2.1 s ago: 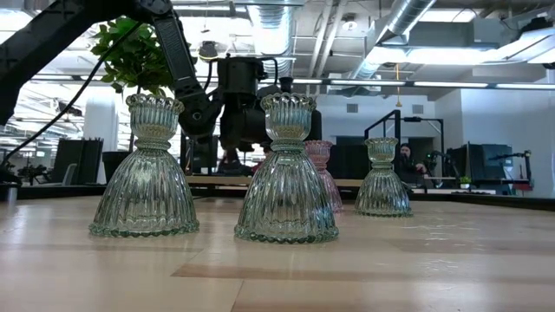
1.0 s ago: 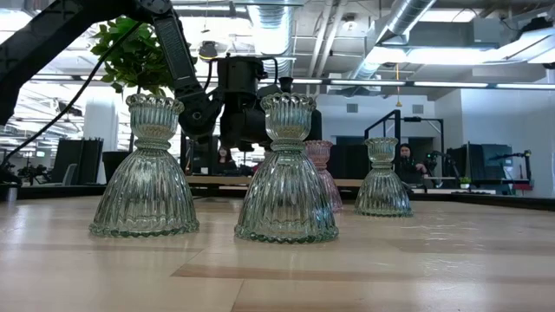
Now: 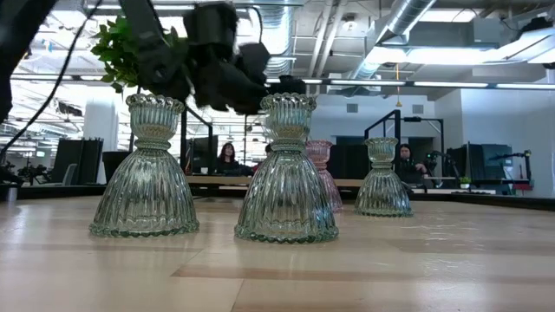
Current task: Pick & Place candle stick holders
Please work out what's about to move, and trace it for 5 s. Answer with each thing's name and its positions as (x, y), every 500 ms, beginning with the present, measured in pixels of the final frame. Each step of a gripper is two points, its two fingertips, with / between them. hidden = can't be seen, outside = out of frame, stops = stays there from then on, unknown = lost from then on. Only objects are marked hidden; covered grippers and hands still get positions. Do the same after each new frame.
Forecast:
left gripper: (262, 113)/(291, 114) (217, 62)/(257, 54) outside outside outside outside outside outside outside outside outside
right gripper: outside outside outside outside outside outside outside outside (472, 49)/(478, 54) (408, 101)/(414, 106) (402, 132)/(406, 137)

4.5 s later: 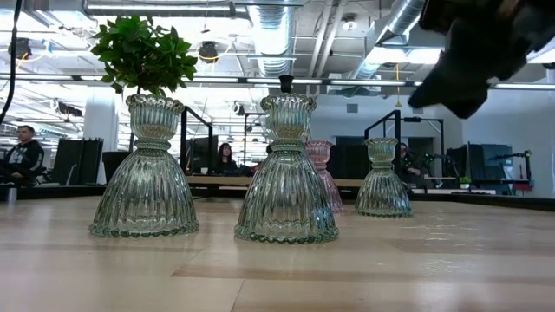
green ribbed glass candlestick holder: (383, 178) (383, 178) (378, 178) (368, 178) (366, 178) (350, 177) (338, 177) stops
right gripper: (408, 101)/(414, 106) (402, 132)/(406, 137) (389, 134)/(395, 147) (376, 131)/(384, 145) (371, 135)/(380, 150) (358, 155)/(373, 171) (361, 170)/(374, 182) (378, 172)/(383, 177) (371, 166)/(378, 173) (357, 150)/(366, 163) (343, 135)/(355, 153)

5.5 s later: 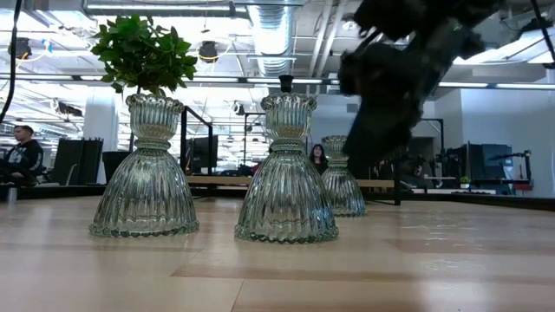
green ribbed glass candlestick holder: (338, 177) (316, 176) (323, 141) (330, 106) (323, 100) (326, 129) (330, 136) (327, 145) (322, 155) (322, 158) (321, 160)
right gripper: (344, 152)/(353, 174) (306, 143)/(330, 166) (312, 114)/(335, 129) (318, 84)/(340, 93) (312, 86)/(332, 89) (314, 120)/(332, 120) (318, 129)/(335, 128) (315, 136)/(332, 136) (311, 146)/(328, 146) (311, 151)/(328, 151) (310, 153)/(328, 154)

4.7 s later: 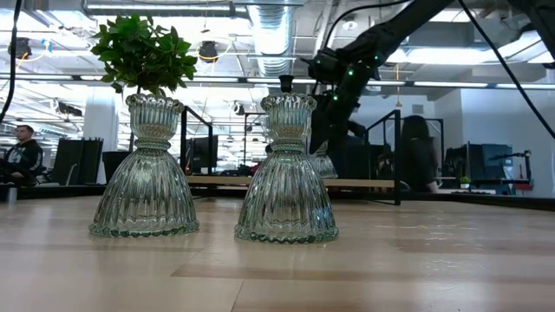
left gripper: outside outside outside outside outside outside outside outside (242, 80)/(246, 81) (245, 90)/(248, 92) (258, 101)/(261, 103)
right gripper: (311, 153)/(328, 153) (309, 153)/(329, 154) (314, 131)/(328, 133) (333, 77)/(342, 84) (349, 35)/(353, 45) outside outside outside outside outside outside

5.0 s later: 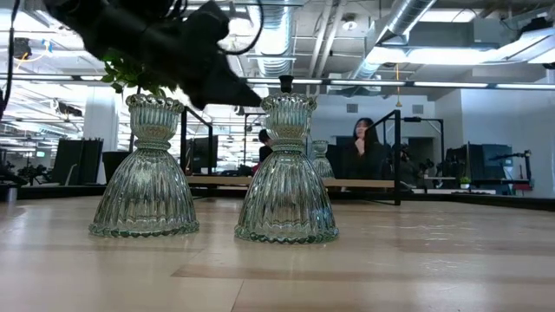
pink ribbed glass candlestick holder: hidden hidden hidden hidden hidden hidden (309, 176) (309, 176) (308, 176) (309, 174) (300, 165)
left gripper: (258, 101)/(261, 103) (243, 109)/(246, 110) (253, 140)/(258, 141) (265, 157)/(274, 158) (275, 156)/(287, 156) (285, 152)/(299, 151) (295, 148)/(310, 145) (304, 153)/(320, 151) (308, 155)/(327, 154) (307, 155)/(327, 154) (294, 150)/(314, 150)

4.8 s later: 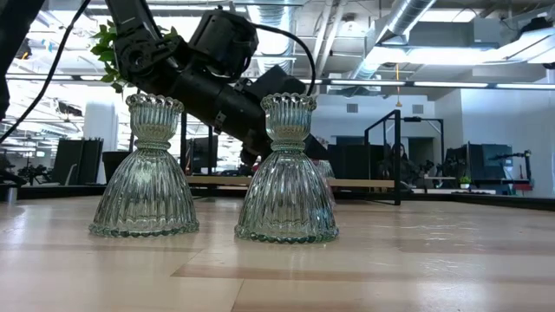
pink ribbed glass candlestick holder: (311, 172) (283, 155) (259, 112) (238, 106) (237, 125) (238, 124) (243, 114) (240, 101) (245, 104) (246, 118) (242, 129)
left gripper: (306, 155)/(327, 155) (277, 142)/(294, 142) (252, 101)/(267, 100) (231, 94)/(245, 94) (230, 116)/(244, 115) (232, 115)/(245, 114) (235, 105)/(250, 104) (232, 90)/(247, 90) (237, 93)/(252, 93) (237, 106)/(253, 106) (234, 118)/(250, 117)

